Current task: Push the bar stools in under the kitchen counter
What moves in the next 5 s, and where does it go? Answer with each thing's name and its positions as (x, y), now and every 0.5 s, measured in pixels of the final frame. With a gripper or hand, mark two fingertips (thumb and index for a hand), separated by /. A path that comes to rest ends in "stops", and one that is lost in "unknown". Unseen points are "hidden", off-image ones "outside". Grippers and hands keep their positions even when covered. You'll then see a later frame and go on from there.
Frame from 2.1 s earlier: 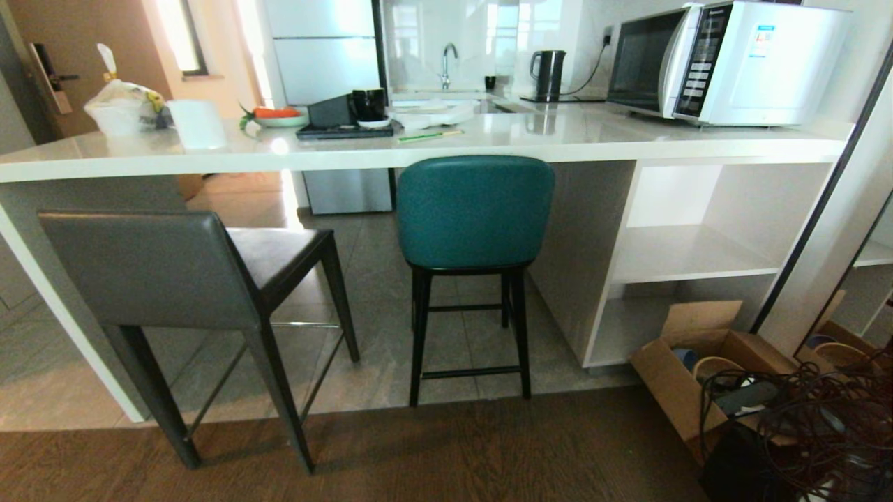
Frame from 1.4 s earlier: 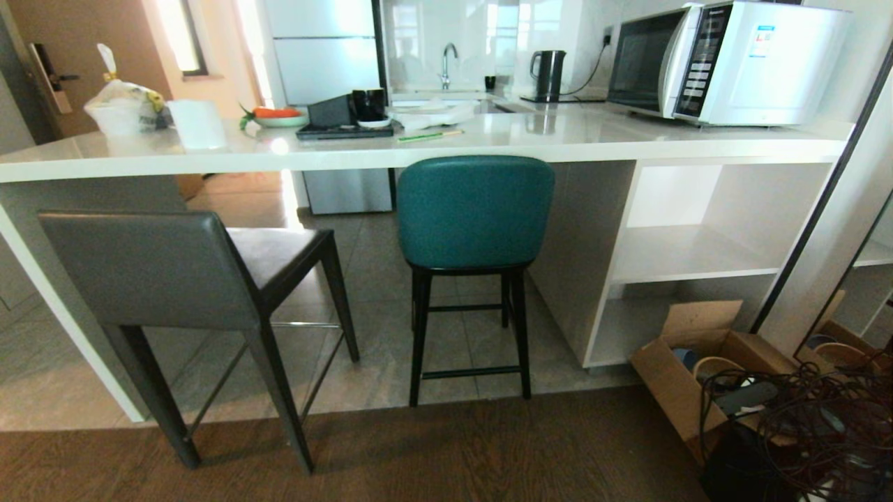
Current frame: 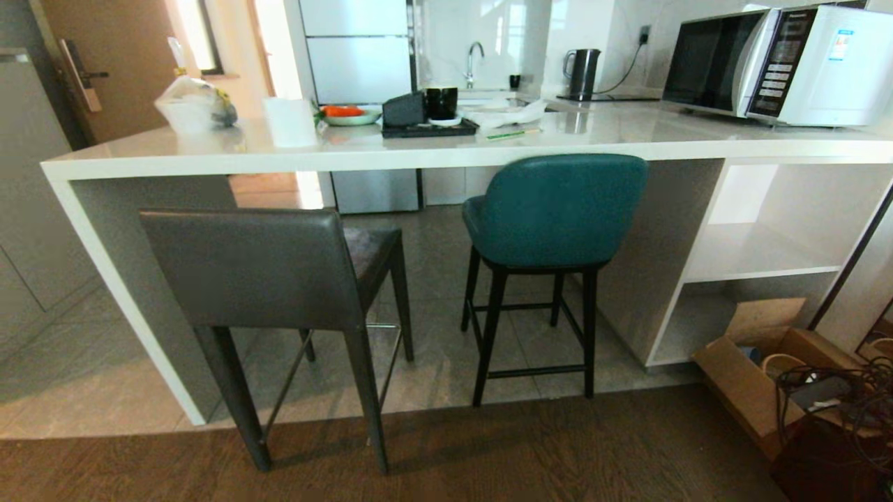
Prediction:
gray leather bar stool: (283, 303) (324, 303) (361, 303) (367, 308) (361, 337) (347, 373) (331, 399) stops
robot's left gripper: outside outside outside outside outside outside outside outside outside/(1, 468) (46, 478)/(49, 480) (20, 467)/(23, 468)

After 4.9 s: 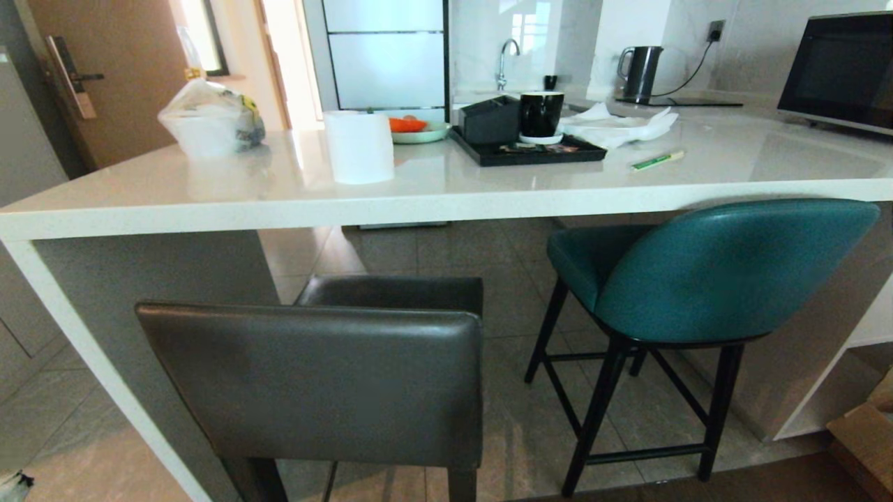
gray leather bar stool: (331, 399) (331, 399) (331, 399) (331, 399) (331, 399) (331, 399) (331, 399) (327, 399) (378, 399) (415, 399) (438, 399)
robot's left gripper: (22, 466)/(25, 468) (22, 472)/(25, 474) (23, 472)/(26, 473) (45, 387)/(48, 387) outside outside (95, 364)/(97, 364) (112, 381)/(113, 382) (112, 381)/(113, 381) (138, 400)/(140, 400) (196, 385)/(198, 386)
robot's right gripper: outside outside outside (889, 377)/(891, 376) (816, 397)/(817, 396) (731, 406)/(732, 404) (667, 377)/(668, 376) (617, 389)/(619, 388) (615, 390)/(617, 389) (668, 383)/(670, 382) (690, 361)/(692, 360)

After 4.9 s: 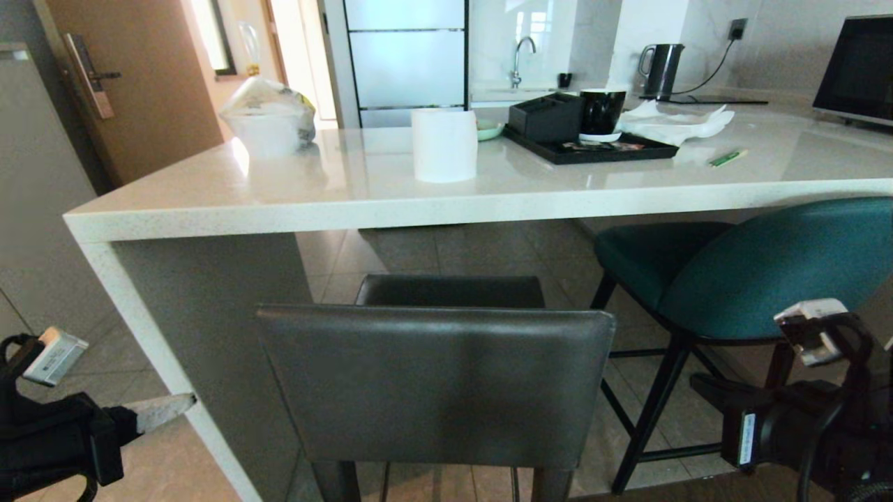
hand on the left: outside outside (244, 82)/(241, 89) (213, 89)/(210, 97) (182, 91)/(178, 100) (151, 86)/(144, 96) outside outside outside outside outside
hand on the right: outside (310, 89)/(313, 96) (294, 88)/(297, 95) (266, 80)/(269, 87) (222, 74)/(225, 84) (157, 70)/(156, 87) outside outside outside outside outside
robot's left gripper: (193, 388)/(194, 388) (206, 379)/(208, 379) (213, 369)/(214, 369) (215, 358)/(223, 363) (210, 333)/(198, 362) (244, 315)/(238, 364) (259, 321)/(251, 368) (272, 322)/(259, 375) (294, 337)/(274, 399) (306, 350)/(282, 417) (309, 351)/(285, 417)
robot's right gripper: (692, 365)/(694, 365) (673, 349)/(675, 348) (661, 369)/(663, 369) (654, 383)/(656, 383) (637, 400)/(638, 399) (635, 390)/(635, 389) (611, 367)/(612, 365) (571, 370)/(571, 368) (548, 370)/(548, 368) (540, 373)/(541, 371) (538, 373)/(539, 371)

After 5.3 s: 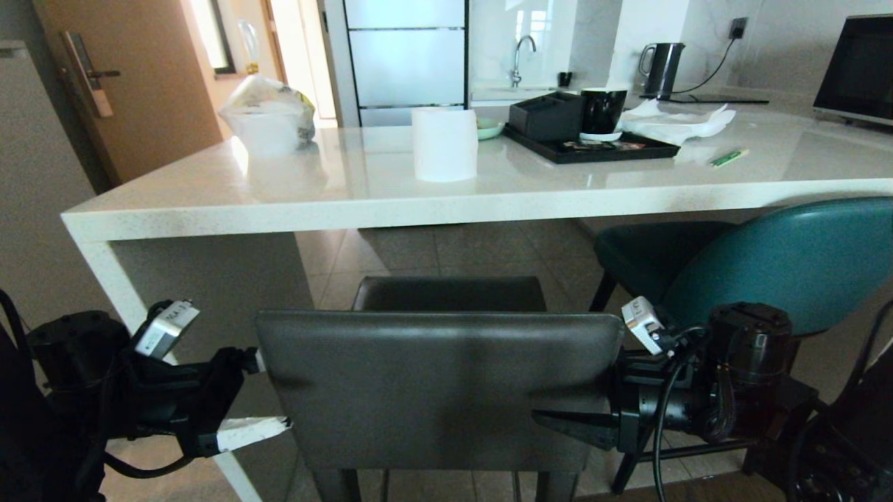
gray leather bar stool: (441, 404) (440, 406) (438, 407) (436, 409) (430, 413) (429, 413) (427, 415) (423, 419) (419, 420) (405, 419) (403, 420)
robot's left gripper: (308, 354)/(284, 421) (308, 356)/(282, 425) (306, 357)/(280, 428) (306, 360)/(279, 431) (306, 364)/(278, 436) (306, 363)/(279, 435) (313, 369)/(283, 446) (315, 369)/(283, 448) (314, 372)/(283, 451) (312, 385)/(278, 468) (311, 368)/(279, 449)
robot's right gripper: (538, 375)/(538, 373) (537, 376)/(538, 374) (536, 376)/(536, 374) (532, 378)/(533, 376) (531, 380)/(531, 378) (532, 380)/(532, 378) (531, 381)/(532, 379) (532, 381)/(532, 379) (527, 376)/(527, 375) (511, 372)/(511, 370) (516, 382)/(517, 380)

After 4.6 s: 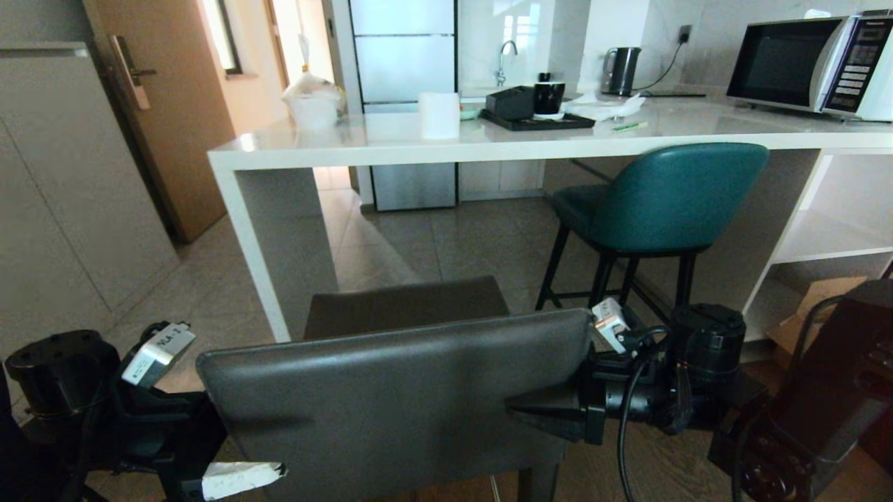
hand on the left: outside outside outside outside (152, 131)/(148, 142) (203, 96)/(200, 106) (245, 86)/(244, 94) (271, 98)/(272, 105) (286, 85)/(286, 91) outside outside
hand on the right: outside outside (162, 137)/(152, 148) (209, 115)/(207, 123) (264, 89)/(271, 95) (279, 86)/(285, 91) (298, 79)/(302, 85) (316, 73)/(321, 78) (325, 77)/(329, 82) outside outside
robot's left gripper: (313, 381)/(278, 464) (311, 366)/(280, 446) (315, 355)/(286, 431) (317, 350)/(290, 422) (316, 351)/(289, 422) (302, 347)/(276, 418) (257, 339)/(239, 400) (196, 335)/(189, 387) (157, 345)/(156, 402) (98, 346)/(112, 402) (60, 344)/(68, 375)
robot's right gripper: (512, 375)/(512, 373) (517, 386)/(517, 384) (515, 396)/(515, 393) (515, 395)/(515, 393) (515, 395)/(516, 392) (523, 390)/(523, 388) (546, 382)/(546, 380) (601, 383)/(601, 381) (641, 381)/(641, 379) (730, 371)/(729, 368) (850, 333)/(849, 331)

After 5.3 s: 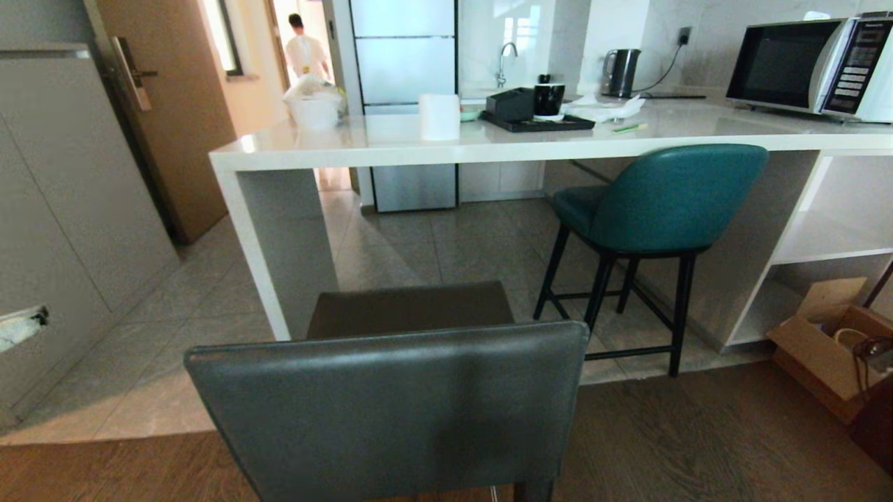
robot's left gripper: (48, 300)/(42, 311) (119, 260)/(84, 270) (170, 270)/outside outside outside outside outside outside (19, 495)/outside outside outside

